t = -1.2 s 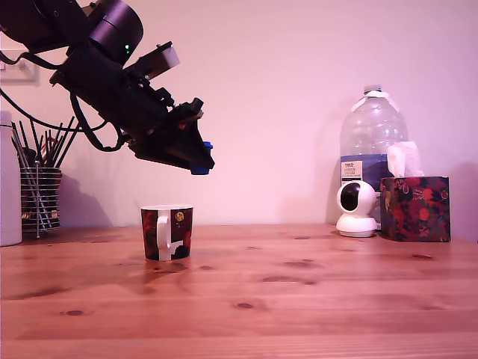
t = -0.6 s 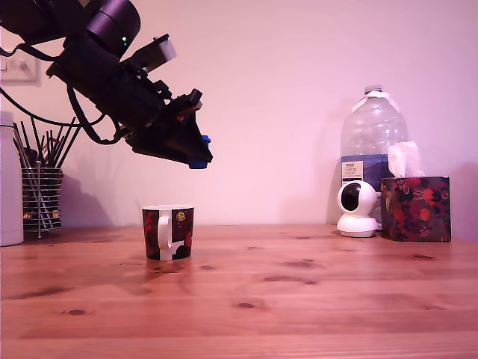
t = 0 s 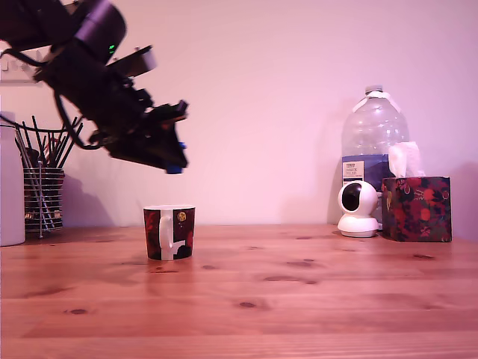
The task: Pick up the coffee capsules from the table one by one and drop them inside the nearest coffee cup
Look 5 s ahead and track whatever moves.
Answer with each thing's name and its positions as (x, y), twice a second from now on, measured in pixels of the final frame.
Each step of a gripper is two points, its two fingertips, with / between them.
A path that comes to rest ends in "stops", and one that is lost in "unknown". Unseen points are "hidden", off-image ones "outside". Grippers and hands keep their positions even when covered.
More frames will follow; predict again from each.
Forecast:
blue coffee capsule: (175, 158) (154, 158) (133, 159) (145, 164) (156, 169) (165, 178) (162, 197) (164, 197) hidden hidden hidden
gripper: (172, 167)/(184, 165) (136, 169)/(149, 166) (131, 168)/(144, 166) (127, 182)/(140, 180) (151, 181)/(163, 180) (161, 185)/(173, 184) (158, 210)/(170, 210) (160, 210)/(172, 210) (159, 204)/(179, 205) (162, 201)/(178, 202) (169, 115)/(169, 115)

